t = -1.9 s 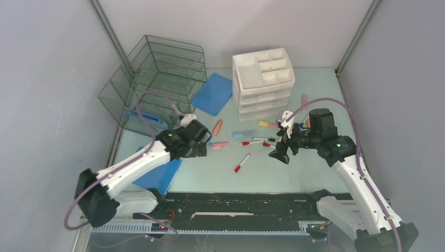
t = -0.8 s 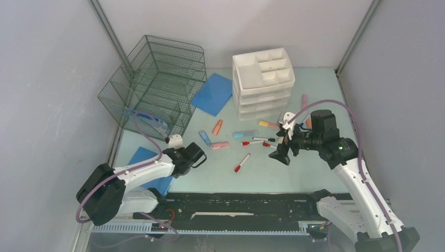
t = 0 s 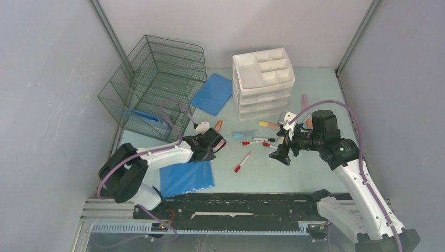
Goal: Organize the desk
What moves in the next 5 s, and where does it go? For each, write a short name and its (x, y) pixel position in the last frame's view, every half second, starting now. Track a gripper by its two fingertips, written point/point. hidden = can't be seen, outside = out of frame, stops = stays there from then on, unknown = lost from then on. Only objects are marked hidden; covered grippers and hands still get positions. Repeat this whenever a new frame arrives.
blue folder: (186, 176) (191, 175) (192, 172) (192, 170) (192, 170) (192, 170) (191, 169) (193, 168) (200, 168) (205, 169) (208, 172)
robot's left gripper: (206, 156)/(209, 156) (211, 155)/(221, 153) (213, 180)/(223, 181) (216, 179)/(225, 188) (212, 177)/(218, 185) (208, 181)/(213, 188) (206, 179)/(208, 182) (208, 178)/(208, 178) (212, 174)/(212, 174) stops
robot's right gripper: (269, 155)/(276, 135) (269, 155)/(276, 135) (268, 157)/(273, 137) (268, 157)/(274, 137) (270, 155)/(276, 136) (271, 154)/(278, 134) (272, 152)/(280, 133) (272, 152)/(280, 133) (271, 158)/(275, 137) (252, 181)/(242, 161) (231, 177)/(225, 163)

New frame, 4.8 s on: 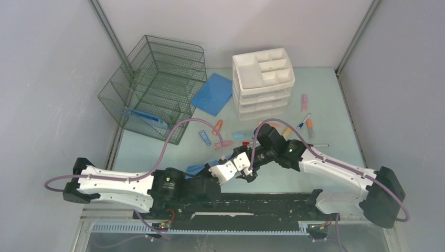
blue folder: (207, 171) (208, 174) (209, 174) (209, 152) (188, 115) (165, 88) (148, 83) (141, 87) (140, 94) (139, 99) (141, 104)
robot's left gripper: (215, 175)/(215, 175) (218, 173)/(218, 173) (202, 153)/(217, 168) (175, 114)/(197, 121) (151, 98)/(175, 101) (121, 99)/(145, 100) (115, 104)/(140, 104) (108, 106)/(134, 104) (108, 106)/(135, 103) (109, 104)/(136, 100) (111, 103)/(137, 99)
robot's right gripper: (236, 178)/(228, 161) (225, 177)/(222, 169) (227, 171)/(226, 167) (232, 153)/(231, 148) (205, 105)/(205, 102) (185, 85)/(185, 81) (163, 82)/(164, 78) (156, 90)/(158, 87) (156, 95)/(158, 92) (154, 101)/(155, 98) (155, 103)/(157, 101)

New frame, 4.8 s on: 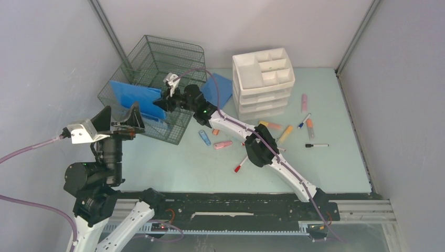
blue folder: (138, 101) (145, 110) (145, 111) (144, 113) (144, 114) (144, 114) (146, 114) (144, 112) (138, 109) (133, 105) (135, 109)
robot's right gripper: (154, 102)/(156, 99) (154, 108)/(159, 100) (154, 111)/(161, 98) (155, 110)/(161, 98) (156, 120)/(159, 105) (153, 114)/(156, 104) (153, 115)/(155, 106) (151, 112)/(152, 109) (150, 106)/(150, 103) (146, 99)/(147, 96) (151, 103)/(152, 101)

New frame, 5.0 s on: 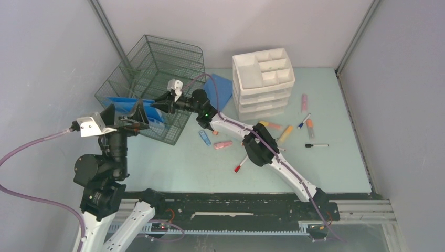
robot's left gripper: (115, 102)/(141, 97) (116, 101)/(142, 96) (125, 99)/(150, 96) (157, 107)/(176, 109) (151, 122)/(168, 112) (145, 125)/(153, 114) (145, 120)/(151, 111) (146, 118)/(152, 107) (146, 116)/(151, 106) (149, 114)/(150, 113) (142, 105)/(142, 105)
robot's right gripper: (152, 103)/(152, 101) (160, 123)/(161, 109) (178, 125)/(175, 106) (243, 139)/(241, 122) (253, 156)/(250, 137) (257, 157)/(256, 139) stops

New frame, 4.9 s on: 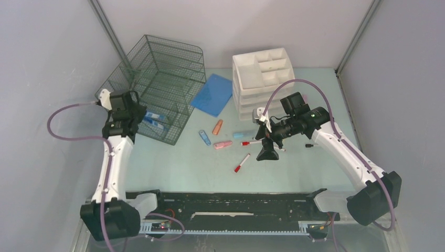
blue folder: (137, 111) (135, 83) (135, 88) (135, 92) (137, 97) (142, 100) stops
robot's left gripper: (143, 108)/(143, 108) (144, 87)/(144, 87) (147, 85)/(147, 85) (143, 91)/(143, 91) (147, 98)/(147, 98) (149, 102)/(154, 93) (151, 88)/(163, 78) (191, 94)/(209, 93) (203, 103)/(219, 106) (211, 103)/(222, 108) (214, 102)/(224, 107)

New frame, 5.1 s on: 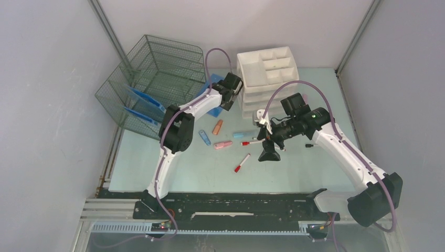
white drawer organizer: (268, 81) (268, 81) (268, 81) (268, 81) (268, 81) (269, 81) (274, 78) (276, 76) stops
robot's left gripper: (215, 101)/(224, 107) (215, 104)/(225, 109) (212, 103)/(222, 107) (199, 98)/(213, 101) (170, 117)/(190, 118) (164, 130)/(184, 129) stops
robot's right gripper: (259, 159)/(257, 140) (259, 160)/(257, 140) (258, 160)/(256, 141) (236, 143)/(241, 125) (211, 114)/(217, 109) (217, 104)/(218, 104) (225, 99)/(232, 99) (224, 94)/(234, 95) (223, 97)/(232, 99) (221, 98)/(232, 101) (218, 97)/(228, 101)

